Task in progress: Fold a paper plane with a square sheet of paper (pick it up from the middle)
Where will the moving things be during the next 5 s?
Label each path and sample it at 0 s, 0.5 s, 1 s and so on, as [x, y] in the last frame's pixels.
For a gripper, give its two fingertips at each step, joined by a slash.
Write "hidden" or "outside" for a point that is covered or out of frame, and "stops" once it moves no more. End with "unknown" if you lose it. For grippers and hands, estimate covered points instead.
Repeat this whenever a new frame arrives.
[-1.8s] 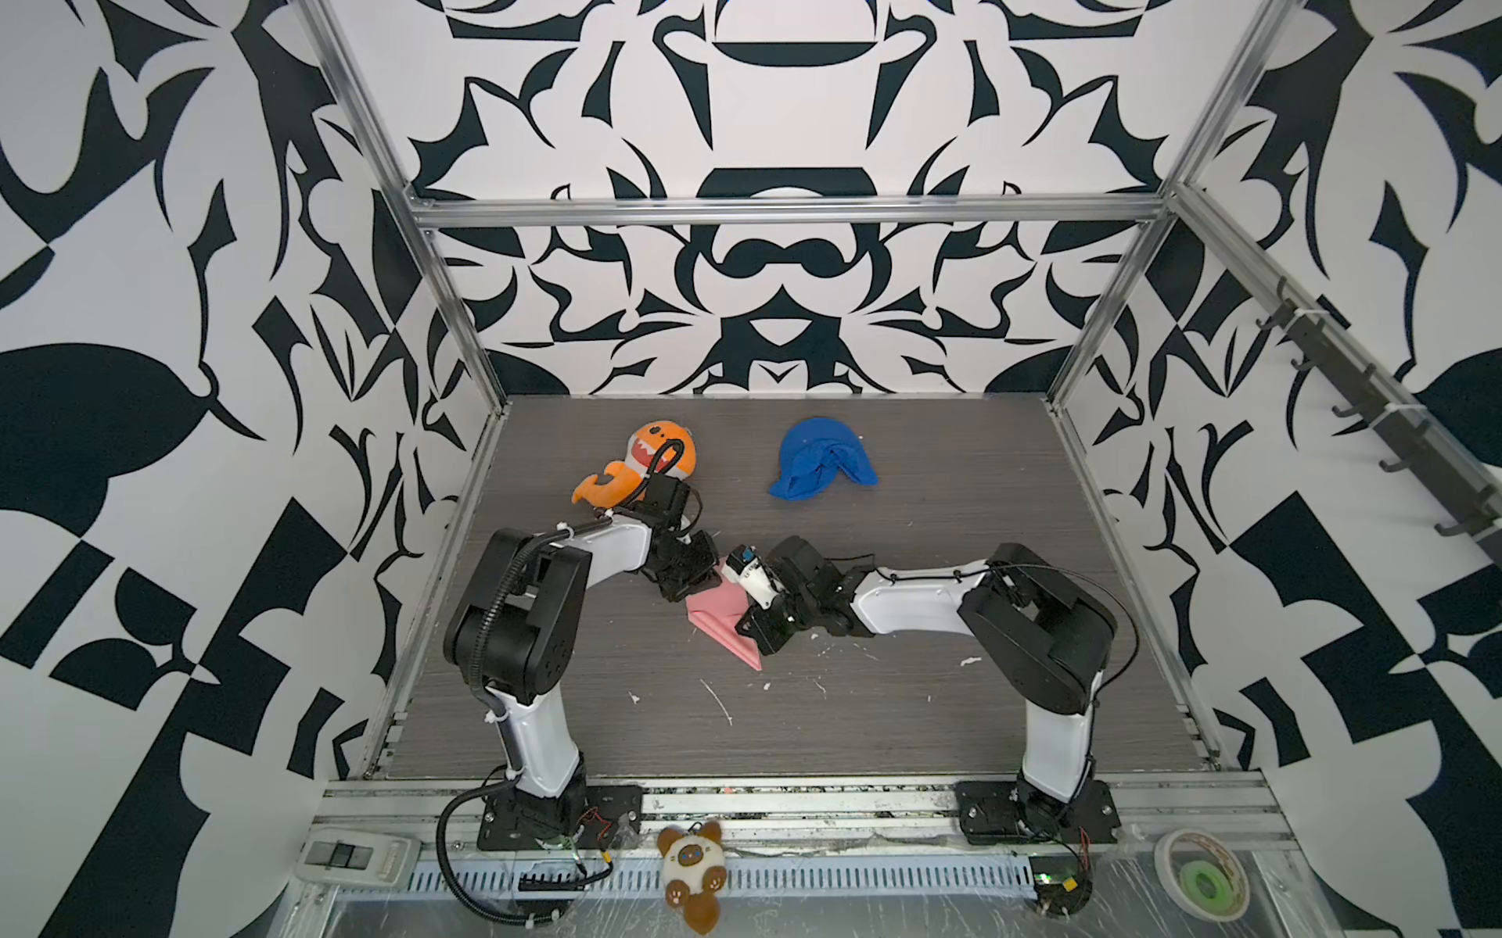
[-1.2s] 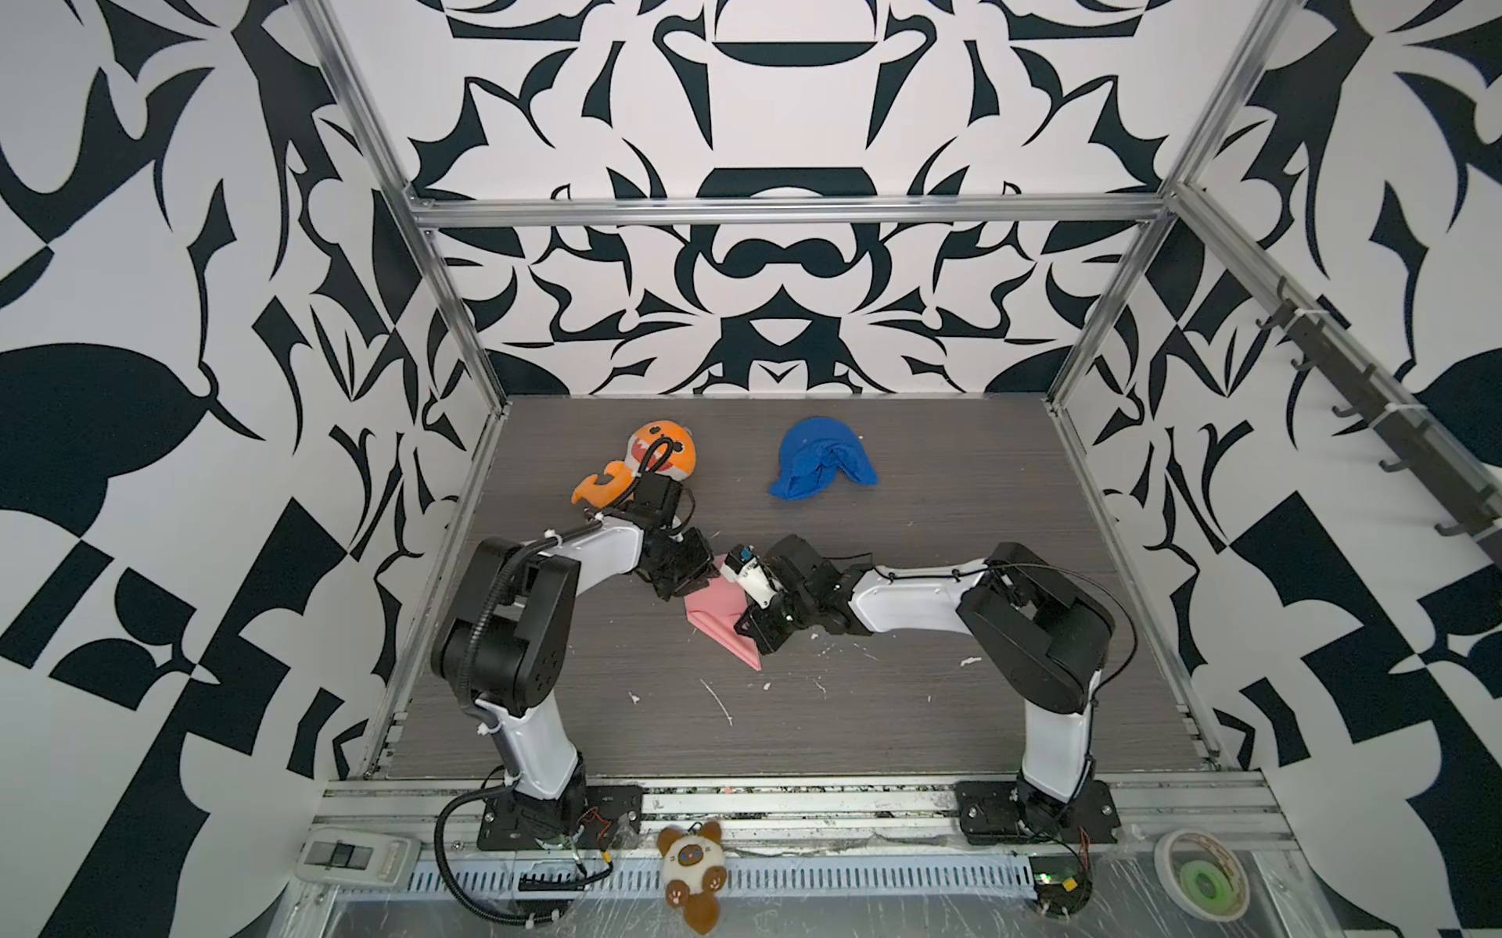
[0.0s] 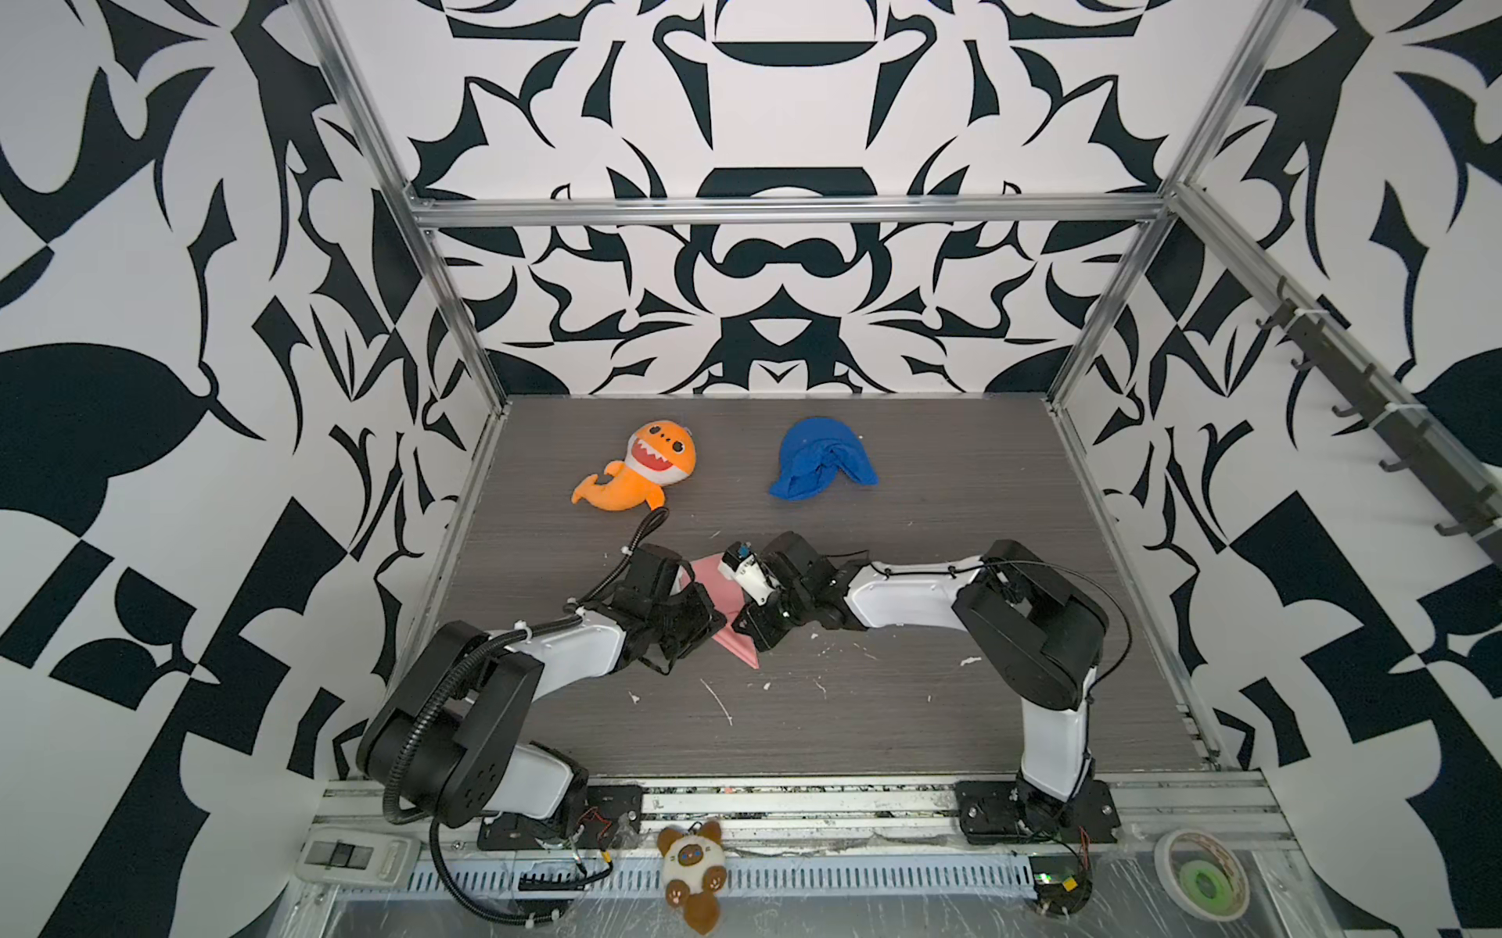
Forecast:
robot's right gripper: [736, 627]/[736, 627] [737, 626]/[737, 626] [739, 602]/[754, 595] [737, 636]/[737, 636] [733, 646]/[733, 646] [740, 650]/[740, 650] [743, 651]/[743, 651] [768, 672]/[768, 672] [743, 647]/[743, 647] stops

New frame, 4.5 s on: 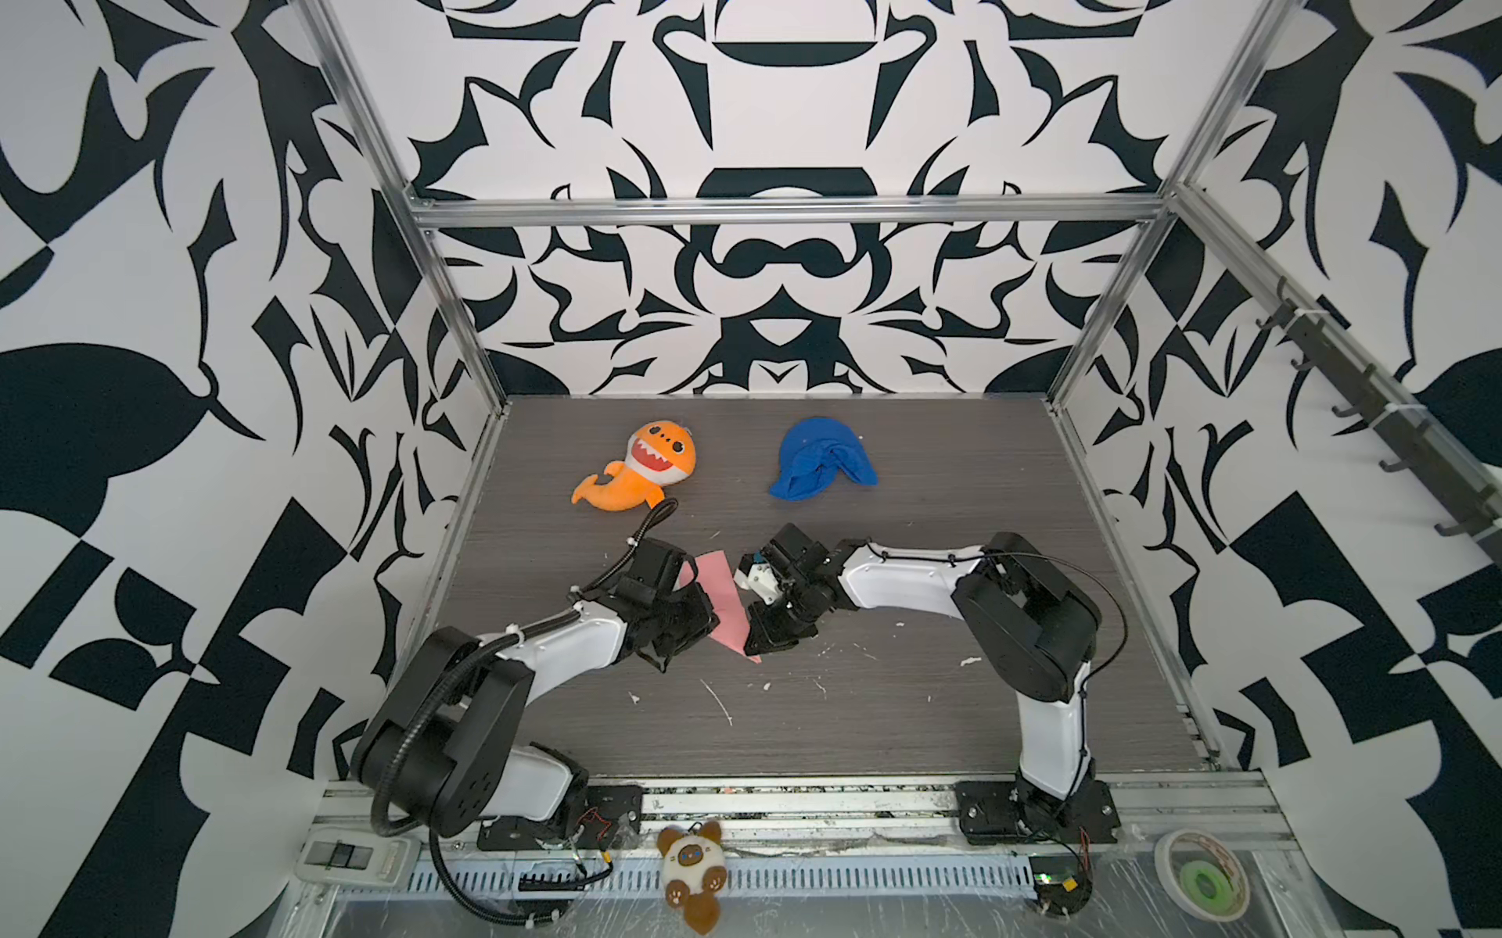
robot's left gripper: [713, 624]/[718, 620] [730, 639]/[732, 638] [725, 634]/[726, 634] [698, 621]/[699, 620] [659, 614]/[661, 613] [720, 625]/[722, 624] [716, 627]/[717, 626] [685, 605]/[688, 604] [718, 594]/[721, 593] stops
robot's right gripper: [747, 653]/[747, 653] [748, 653]/[748, 653] [748, 653]/[748, 653] [748, 653]/[748, 653] [748, 652]/[748, 652] [748, 651]/[748, 651] [749, 649]/[749, 649] [765, 632]/[765, 632] [767, 616]/[767, 615] [768, 614]/[768, 614] [796, 620]/[798, 619]

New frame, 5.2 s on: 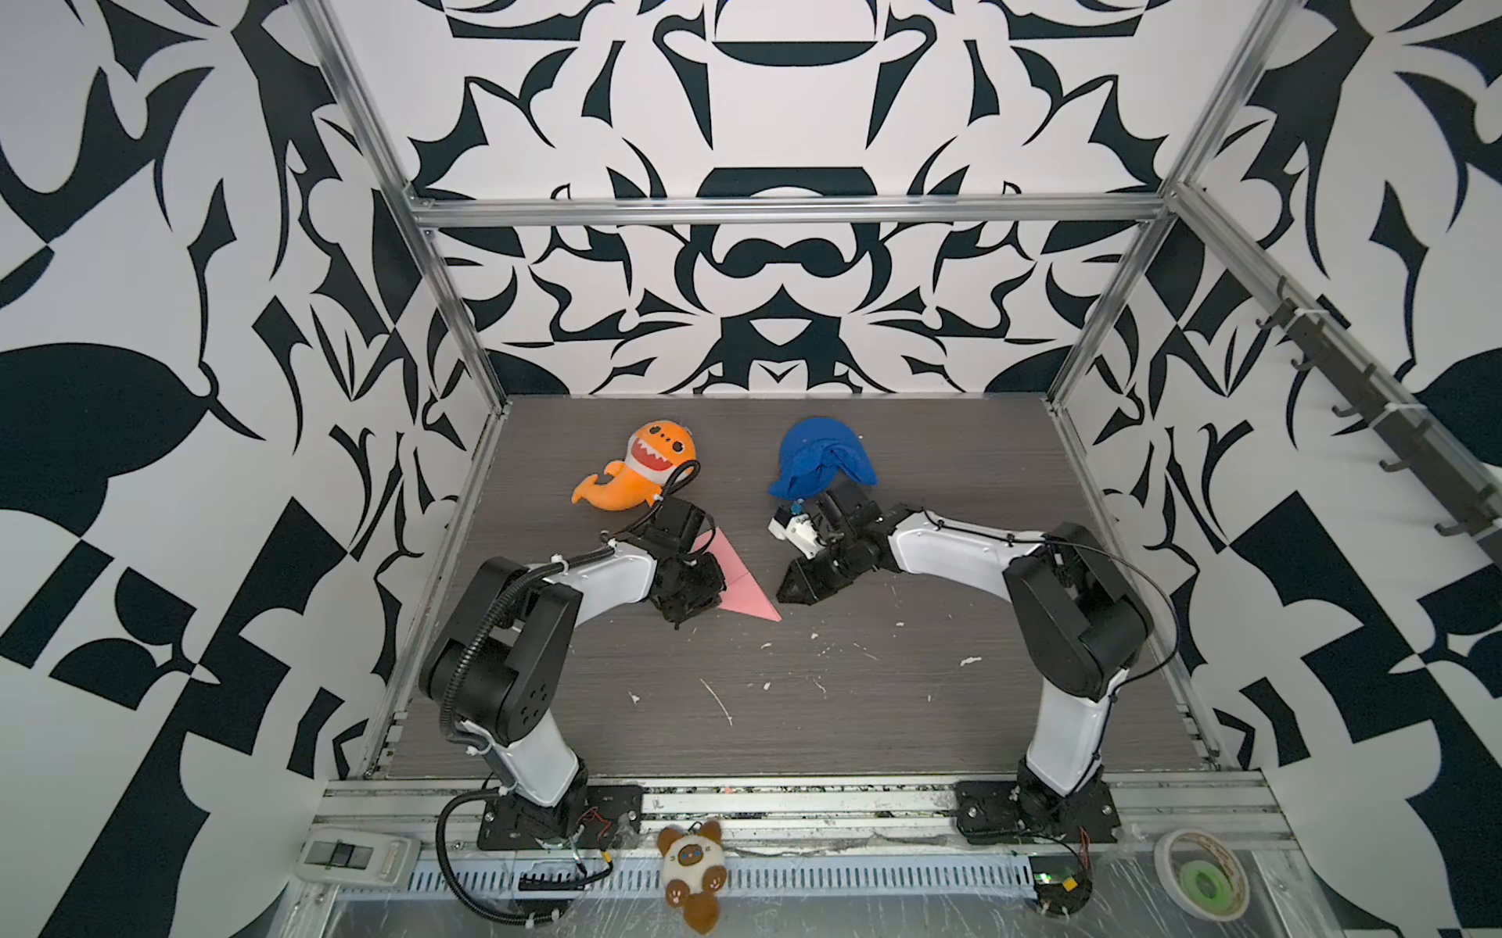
robot's left gripper: [717, 600]/[718, 600] [716, 600]/[720, 598] [688, 610]/[707, 590] [695, 604]/[709, 588] [697, 602]/[711, 586] [701, 595]/[715, 579] [711, 586]/[720, 576] stops
robot's right gripper: [777, 599]/[782, 597] [750, 597]/[753, 597] [749, 597]/[753, 597] [746, 594]/[750, 595] [741, 582]/[746, 582] [743, 582]/[748, 582] [744, 580]/[749, 581] [745, 582]/[750, 583] [756, 575]/[769, 573] [753, 600]/[769, 582] [746, 609]/[753, 597]

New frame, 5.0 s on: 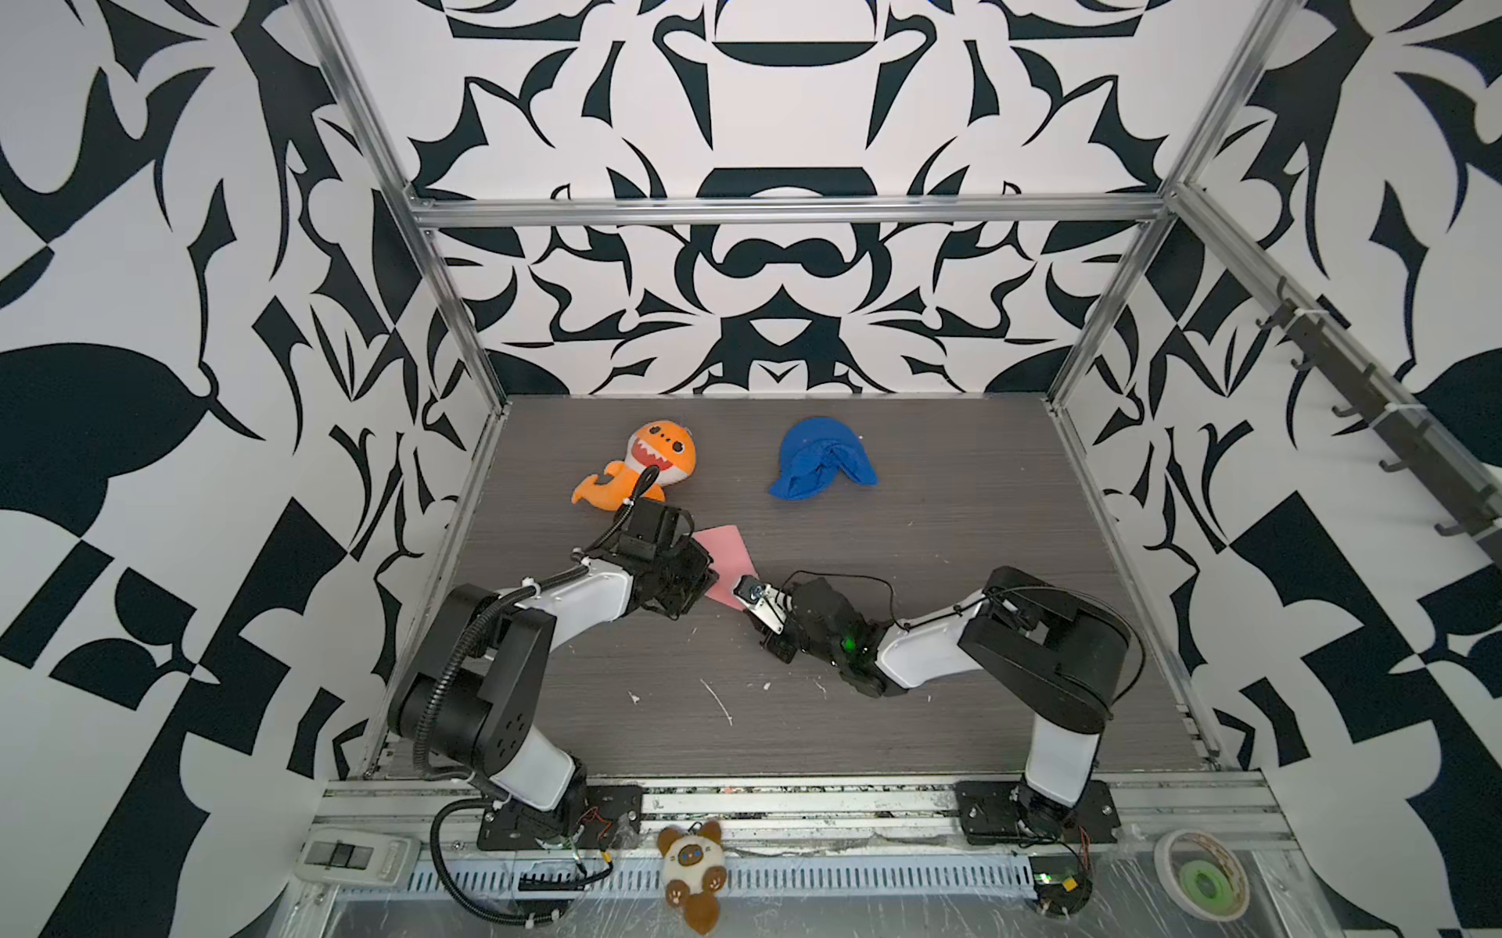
robot's left gripper: [716, 576]/[716, 576] [715, 578]/[716, 576] [715, 579]/[716, 576] [715, 577]/[716, 575] [701, 577]/[709, 563] [684, 576]/[693, 561] [698, 586]/[703, 578] [705, 596]/[708, 591] [702, 585]/[706, 579] [713, 589]/[715, 586] [714, 592]/[714, 591]

